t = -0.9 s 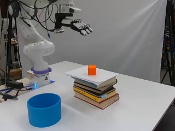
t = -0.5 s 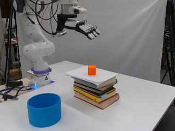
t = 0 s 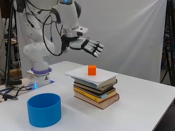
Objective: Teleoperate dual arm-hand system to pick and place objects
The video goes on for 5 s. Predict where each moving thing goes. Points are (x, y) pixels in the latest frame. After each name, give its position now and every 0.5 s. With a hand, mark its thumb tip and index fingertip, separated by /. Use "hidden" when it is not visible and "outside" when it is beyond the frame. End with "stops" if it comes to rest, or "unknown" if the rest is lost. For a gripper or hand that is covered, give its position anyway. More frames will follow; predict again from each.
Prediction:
orange cube: (92, 70) (92, 70) (88, 67) (87, 56) (69, 52) (52, 60) (46, 76) (43, 98) (41, 108) stops
five-fingered robot hand: (95, 55)/(103, 47) (92, 64)/(98, 67) (90, 64)/(96, 64) (91, 55)/(96, 52) (75, 49)/(78, 48) (60, 55)/(61, 57) (56, 73)/(56, 78) (62, 81)/(57, 96) (70, 66)/(66, 81) (76, 36)/(82, 33) (81, 28)/(89, 22)

